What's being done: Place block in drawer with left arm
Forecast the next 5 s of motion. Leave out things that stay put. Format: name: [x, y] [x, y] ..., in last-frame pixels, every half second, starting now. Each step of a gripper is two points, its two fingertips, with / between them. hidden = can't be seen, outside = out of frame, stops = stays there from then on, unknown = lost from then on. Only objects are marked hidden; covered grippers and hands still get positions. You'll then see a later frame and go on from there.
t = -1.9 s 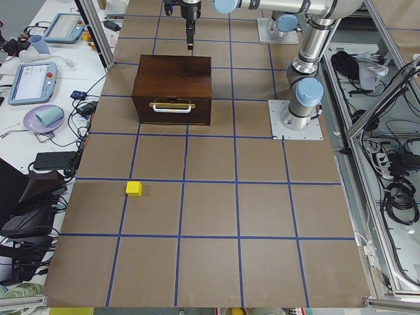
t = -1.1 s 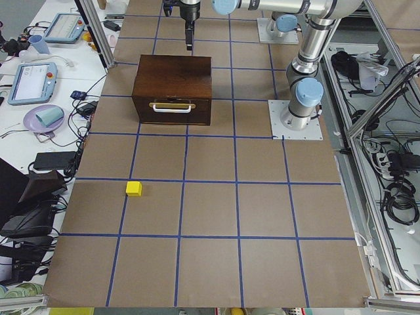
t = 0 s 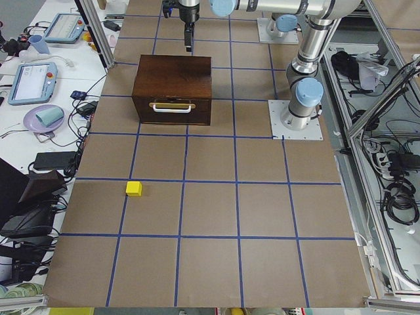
robot's left gripper: [189, 52]/[191, 39] [189, 52]/[191, 39] [186, 57]/[187, 44] [178, 79]/[180, 64] [172, 102]/[175, 86] [165, 122]/[169, 105] [163, 129]/[167, 110] [165, 128]/[167, 109] [168, 128]/[170, 110] [169, 128]/[171, 110] [170, 128]/[172, 113]

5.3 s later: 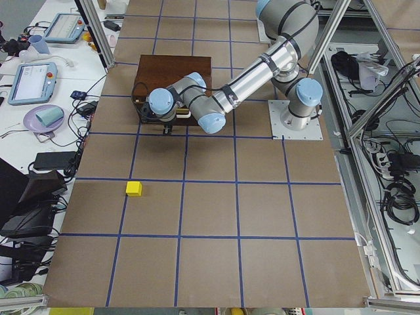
wooden drawer with white handle: [172, 106] [172, 109] [171, 111] [171, 113] [171, 115] stops
robot's left gripper: [170, 131]/[172, 116] [172, 137]/[174, 121] [172, 140]/[174, 125] [173, 143]/[175, 128] [173, 147]/[175, 131] [174, 149]/[175, 134] [173, 149]/[175, 132] [165, 152]/[167, 134] [151, 163]/[155, 144] [136, 178]/[140, 158] [127, 190]/[132, 170]

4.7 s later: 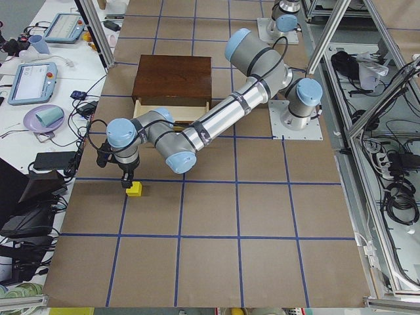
yellow block: [134, 188] [134, 188] [134, 188] [134, 188] [134, 188] [136, 182] [143, 158] [150, 133] [156, 114] [160, 113] [164, 112]
robot's left gripper: [130, 185]/[135, 165] [126, 193]/[131, 174] [128, 197]/[133, 178] [131, 198]/[135, 179] [131, 197]/[135, 182] [131, 192]/[134, 181] [141, 172]/[144, 160] [155, 147]/[156, 136] [156, 116]/[156, 106] [165, 112]/[165, 103] [165, 115]/[166, 106]

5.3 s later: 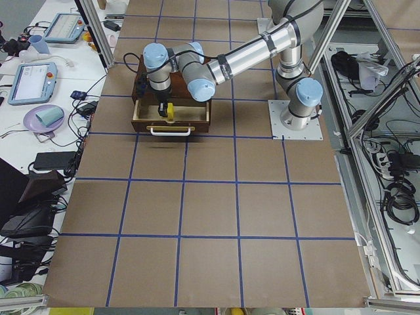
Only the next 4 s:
robot's left gripper: [166, 116]/[167, 107] [164, 116]/[166, 100] [171, 103]/[173, 87] [187, 82]/[188, 66] [198, 67]/[198, 53] [200, 55]/[200, 42] [194, 51]/[196, 38] [191, 49]/[192, 36] [190, 49]/[192, 35]

